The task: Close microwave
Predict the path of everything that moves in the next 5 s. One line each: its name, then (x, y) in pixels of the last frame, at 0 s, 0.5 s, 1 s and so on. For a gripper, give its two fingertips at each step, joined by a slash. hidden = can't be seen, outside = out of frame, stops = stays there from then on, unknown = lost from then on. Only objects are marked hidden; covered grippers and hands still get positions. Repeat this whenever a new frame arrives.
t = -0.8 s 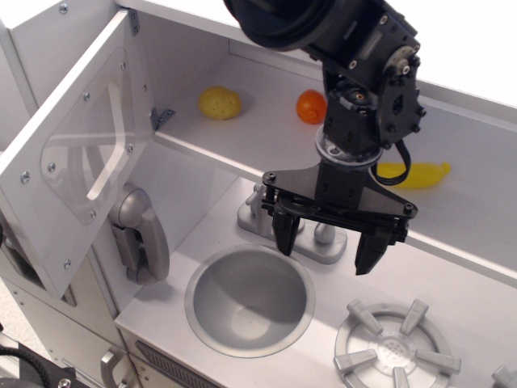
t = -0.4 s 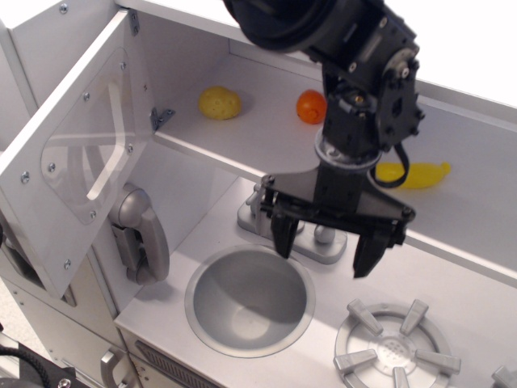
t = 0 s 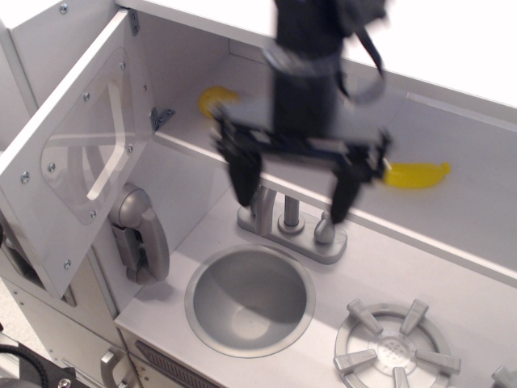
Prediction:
white microwave door: (86, 145) (86, 145) (86, 145) (86, 145) (95, 149) (171, 141) (212, 125) (225, 118) (225, 118) (228, 115) (232, 110)
black gripper: (245, 205)/(337, 222) (123, 131)/(214, 143) (44, 130)/(121, 144) (10, 135)/(82, 151) (30, 145)/(122, 172) (163, 148)/(247, 155) (255, 155)/(347, 158) (217, 215)/(300, 229) (159, 228)/(231, 243) (164, 200)/(231, 210) (190, 175)/(255, 182)

